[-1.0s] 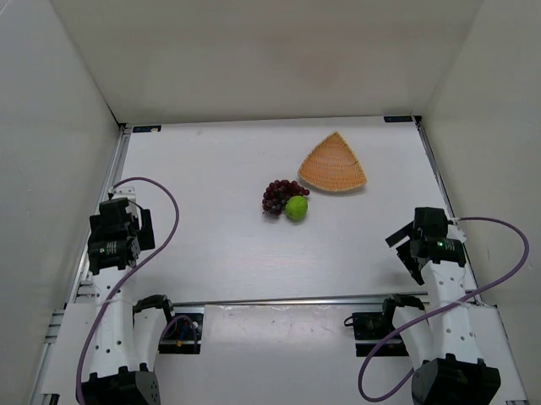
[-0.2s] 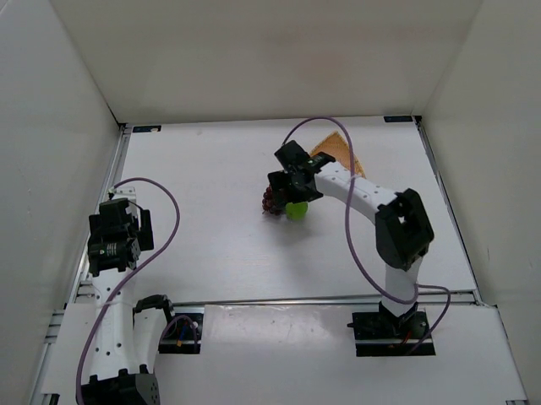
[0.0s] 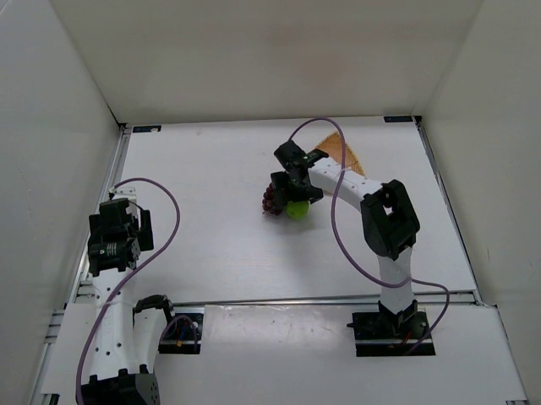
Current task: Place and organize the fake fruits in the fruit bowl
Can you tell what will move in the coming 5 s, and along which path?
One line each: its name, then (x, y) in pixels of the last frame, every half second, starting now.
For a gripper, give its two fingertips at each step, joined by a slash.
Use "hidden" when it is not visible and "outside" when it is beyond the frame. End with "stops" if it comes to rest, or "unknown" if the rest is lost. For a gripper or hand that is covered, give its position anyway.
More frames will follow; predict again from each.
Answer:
green round fruit: (297, 208) (300, 208) (339, 155) (333, 169) (333, 167) (334, 166) (334, 166) (334, 166) (341, 169) stops
dark red grape bunch: (282, 196) (282, 196) (282, 196) (282, 196) (281, 196) (275, 194) (288, 169) (322, 152) (327, 160) stops
robot's left gripper: (105, 244)/(139, 240) (105, 244)/(139, 241) (111, 241)/(144, 242) (159, 182)/(187, 196) (269, 186)/(286, 201) (260, 198)/(275, 211) (279, 164)/(288, 172) (311, 149)/(321, 157) (319, 153)/(337, 169) (309, 128)/(331, 145) (173, 173)/(199, 186)
robot's right gripper: (284, 207)/(310, 202) (292, 206)/(311, 204) (333, 152)/(352, 158) (346, 155)/(374, 165) (385, 171)/(414, 188) (385, 174)/(414, 189) (380, 175)/(409, 190) (388, 173)/(416, 188) (394, 173)/(423, 188) (390, 174)/(418, 190) (380, 198)/(406, 215)

